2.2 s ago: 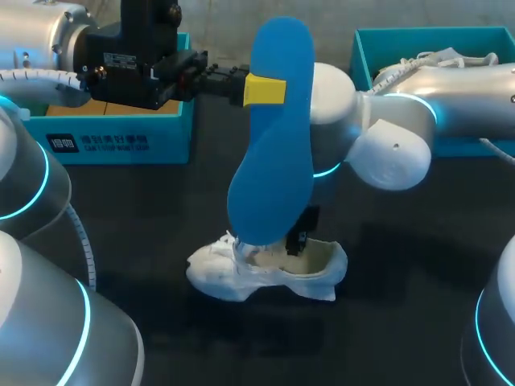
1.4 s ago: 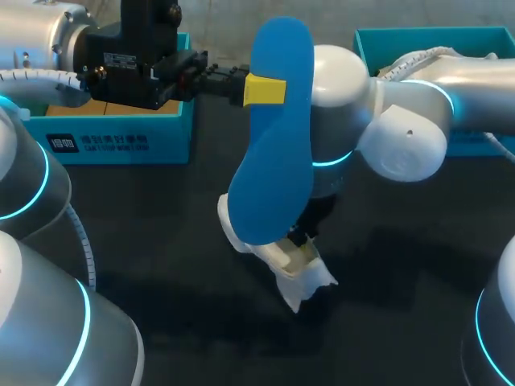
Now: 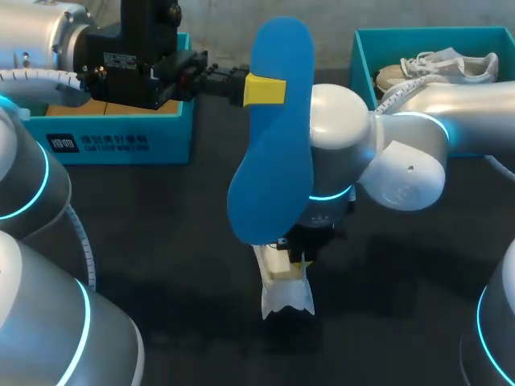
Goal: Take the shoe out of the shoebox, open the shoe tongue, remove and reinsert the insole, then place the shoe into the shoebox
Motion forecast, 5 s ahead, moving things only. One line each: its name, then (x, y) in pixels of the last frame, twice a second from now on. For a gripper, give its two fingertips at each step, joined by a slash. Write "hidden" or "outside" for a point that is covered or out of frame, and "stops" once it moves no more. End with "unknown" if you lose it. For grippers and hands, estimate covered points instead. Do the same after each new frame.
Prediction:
black and blue insole: (275, 135) (275, 135) (275, 135) (275, 135) (275, 135) (275, 135) (275, 135) (275, 135) (275, 136) (265, 121) (251, 113)
robot's left gripper: (286, 90)/(285, 91) (286, 90)/(285, 91) (286, 90)/(285, 91) (286, 90)/(285, 91) (286, 90)/(285, 91) (286, 89)/(285, 91) (286, 89)/(285, 91) (286, 89)/(285, 91) (286, 90)/(285, 91) (267, 87)/(267, 89) (257, 91)/(256, 94)
robot's right gripper: (299, 265)/(301, 265) (291, 263)/(314, 261) (293, 256)/(337, 249) (310, 241)/(352, 233) (315, 228)/(354, 230) (334, 216)/(365, 226) (346, 194)/(368, 211) (347, 183)/(365, 204) (342, 178)/(352, 207) (337, 170)/(346, 204) (338, 170)/(346, 204)

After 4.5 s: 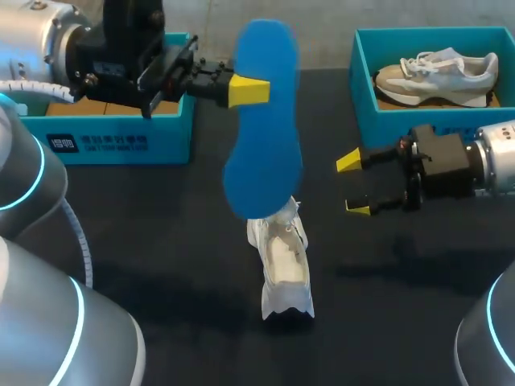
black and blue insole: (265, 121) (251, 113) (239, 107) (231, 108) (228, 116) (228, 133) (232, 154) (237, 160) (235, 158) (237, 162) (238, 165)
robot's left gripper: (267, 87)/(267, 89) (257, 91)/(256, 94) (255, 93)/(255, 96) (238, 99)/(237, 102) (240, 131)/(239, 133) (234, 145)/(233, 147) (243, 176)/(243, 177) (242, 181)/(241, 181) stops
robot's right gripper: (337, 170)/(346, 204) (338, 170)/(346, 204) (337, 170)/(346, 204) (337, 170)/(346, 204) (338, 170)/(346, 204) (338, 170)/(346, 204) (337, 169)/(346, 204) (337, 169)/(346, 204) (337, 169)/(346, 204) (335, 169)/(344, 203) (295, 135)/(306, 171)

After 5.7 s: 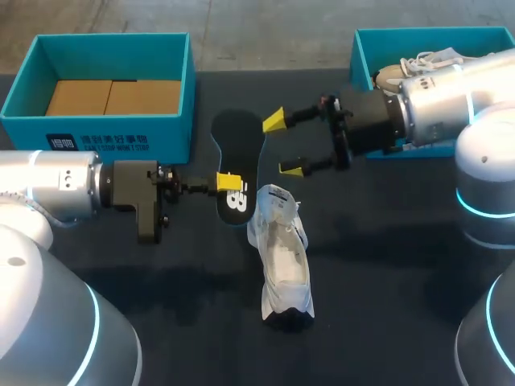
black and blue insole: (238, 166) (238, 165) (238, 165) (238, 164) (238, 163) (235, 163) (239, 170) (244, 185) (243, 194) (243, 195) (245, 199)
robot's left gripper: (240, 184)/(240, 184) (240, 183)/(240, 184) (240, 184)/(240, 184) (240, 183)/(240, 184) (240, 183)/(240, 184) (240, 183)/(240, 184) (222, 174)/(217, 190) (188, 145)/(170, 173) (190, 132)/(158, 156) (198, 122)/(160, 149) (217, 104)/(172, 130)
robot's right gripper: (263, 130)/(278, 167) (244, 139)/(253, 166) (237, 146)/(241, 158) (239, 146)/(241, 151) (242, 142)/(244, 150) (240, 149)/(241, 150) (244, 160)/(245, 161) (250, 176)/(250, 177) (248, 184)/(248, 185) (248, 187)/(248, 188) (251, 188)/(252, 189)

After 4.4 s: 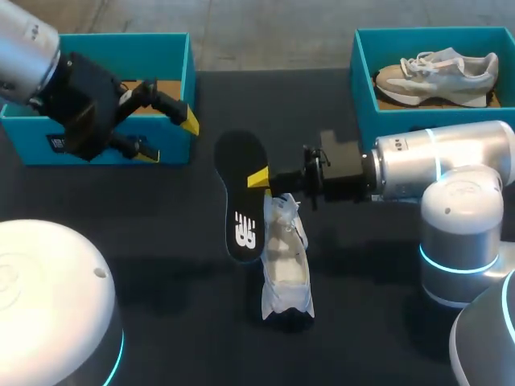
robot's left gripper: (195, 129)/(159, 155) (213, 107)/(169, 133) (236, 109)/(187, 128) (251, 117)/(198, 127) (252, 113)/(200, 125) (219, 130)/(176, 149) (204, 132)/(181, 160) (193, 138)/(183, 172) (208, 156)/(209, 188) (226, 164)/(230, 186) (234, 166)/(237, 182)

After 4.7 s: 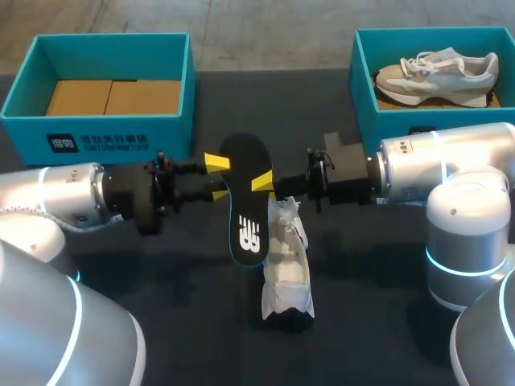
black and blue insole: (245, 199) (245, 199) (245, 199) (246, 197) (246, 196) (247, 197) (242, 213) (234, 241) (226, 268) (231, 285) (234, 292)
robot's left gripper: (229, 165)/(233, 184) (238, 165)/(240, 181) (246, 166)/(248, 176) (249, 167)/(249, 171) (251, 169)/(251, 173) (252, 170)/(252, 172) (244, 180)/(244, 182) (234, 209)/(234, 212) (240, 238)/(239, 241) (246, 256)/(245, 259) (251, 264)/(250, 267)
robot's right gripper: (252, 188)/(252, 189) (252, 188)/(252, 189) (252, 188)/(252, 189) (252, 188)/(252, 189) (252, 188)/(252, 189) (252, 185)/(253, 191) (261, 180)/(271, 210) (290, 203)/(303, 233) (321, 223)/(333, 251) (337, 236)/(348, 262) (335, 261)/(348, 272)

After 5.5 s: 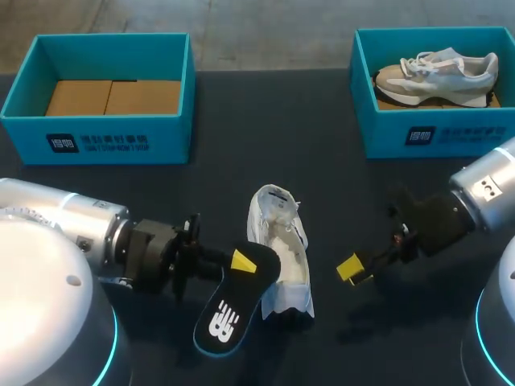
black and blue insole: (237, 298) (237, 298) (239, 303) (240, 307) (243, 309) (245, 306) (249, 302) (255, 298) (258, 300) (262, 305) (267, 306)
robot's left gripper: (255, 272)/(254, 275) (255, 272)/(254, 275) (258, 279)/(257, 282) (260, 284)/(259, 287) (262, 287)/(261, 290) (264, 285)/(263, 288) (269, 284)/(268, 287) (275, 279)/(274, 282) (275, 285)/(275, 288) (277, 284)/(277, 287) (281, 286)/(281, 289)
robot's right gripper: (341, 277)/(350, 281) (341, 278)/(350, 281) (334, 293)/(345, 278) (337, 296)/(347, 276) (329, 300)/(342, 273) (336, 305)/(346, 272) (332, 304)/(340, 265) (333, 303)/(343, 266) (328, 304)/(339, 268) (324, 301)/(334, 265) (323, 300)/(332, 264)

